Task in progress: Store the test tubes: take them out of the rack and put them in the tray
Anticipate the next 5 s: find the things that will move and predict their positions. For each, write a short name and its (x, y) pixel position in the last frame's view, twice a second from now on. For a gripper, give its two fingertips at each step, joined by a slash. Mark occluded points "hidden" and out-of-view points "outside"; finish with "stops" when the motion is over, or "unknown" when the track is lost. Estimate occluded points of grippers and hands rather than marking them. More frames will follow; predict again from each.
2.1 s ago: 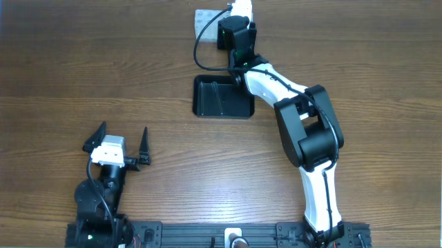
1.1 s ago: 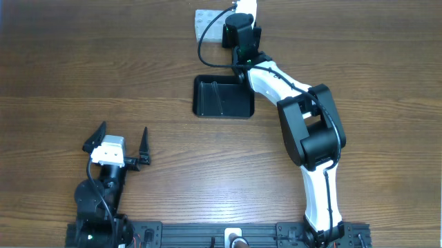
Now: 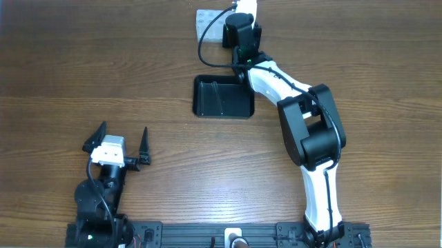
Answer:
clear test tube: hidden hidden hidden hidden (217, 90) (227, 90) (230, 91) (229, 93) (229, 95) (229, 98) (229, 101)
robot's right gripper: (240, 19)/(242, 20) (243, 15)/(244, 15) outside (235, 44)/(237, 44) (218, 71)/(219, 72) (233, 77)/(234, 78) (234, 76)/(236, 76) (233, 77)/(234, 78) (233, 83)/(234, 83) (232, 84)/(234, 84) (228, 85)/(238, 87)

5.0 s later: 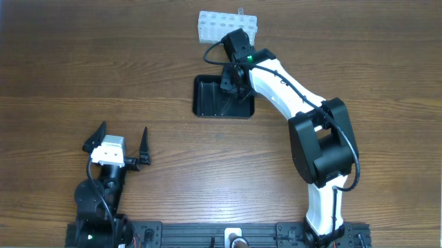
robot's right gripper: (228, 85)/(238, 87) (228, 85)/(239, 87) (240, 44)/(257, 46) (238, 33)/(255, 34) (233, 25)/(250, 25) (238, 14)/(256, 14) (236, 14)/(253, 14) (236, 18)/(252, 17) (237, 13)/(253, 13) stops

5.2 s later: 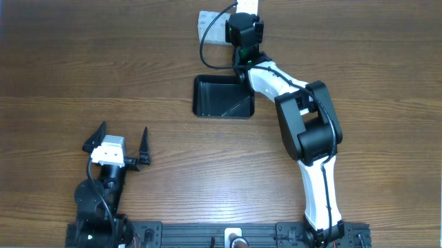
clear test tube: (235, 105) (235, 105) (235, 105) (235, 105) (235, 105) (235, 105) (235, 105) (236, 105) (238, 104) (241, 102) (245, 101)
clear test tube: hidden hidden hidden hidden hidden (220, 73) (219, 89) (223, 97) (227, 99) (228, 100) (231, 100)
robot's right gripper: (240, 11)/(250, 11) (243, 10)/(248, 10) (244, 7)/(247, 7) outside (234, 3)/(238, 3) (226, 46)/(228, 46) (221, 70)/(223, 71) (228, 80)/(230, 81) (228, 86)/(231, 87) (224, 84)/(235, 88) (232, 48)/(262, 48)

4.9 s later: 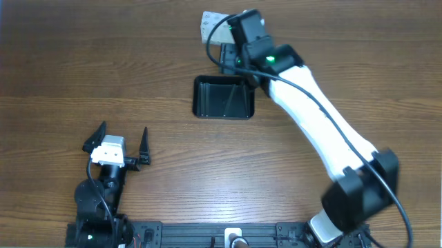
robot's right gripper: (225, 56)/(248, 58) (306, 41)/(350, 43) (335, 91)/(380, 97) (319, 118)/(361, 120) (313, 122)/(353, 123) (309, 126)/(346, 128) stops

